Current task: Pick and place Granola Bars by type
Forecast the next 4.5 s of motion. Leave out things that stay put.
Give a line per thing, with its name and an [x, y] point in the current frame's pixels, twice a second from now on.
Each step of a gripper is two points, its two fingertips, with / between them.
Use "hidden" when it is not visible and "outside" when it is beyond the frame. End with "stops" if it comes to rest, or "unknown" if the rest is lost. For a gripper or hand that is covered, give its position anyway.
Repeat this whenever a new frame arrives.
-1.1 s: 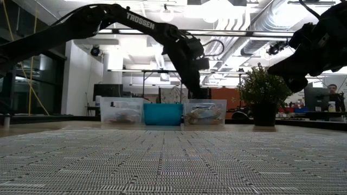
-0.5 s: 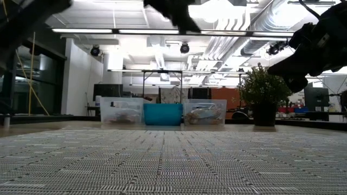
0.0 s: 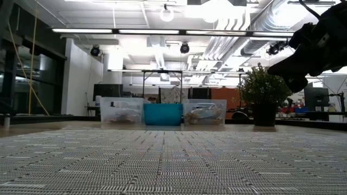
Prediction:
robot's left gripper: outside outside outside outside [94, 14]/[94, 14] [96, 26]/[96, 26] [92, 36]/[92, 36] [85, 50]/[85, 50] [79, 45]/[79, 45] [80, 46]/[80, 46]

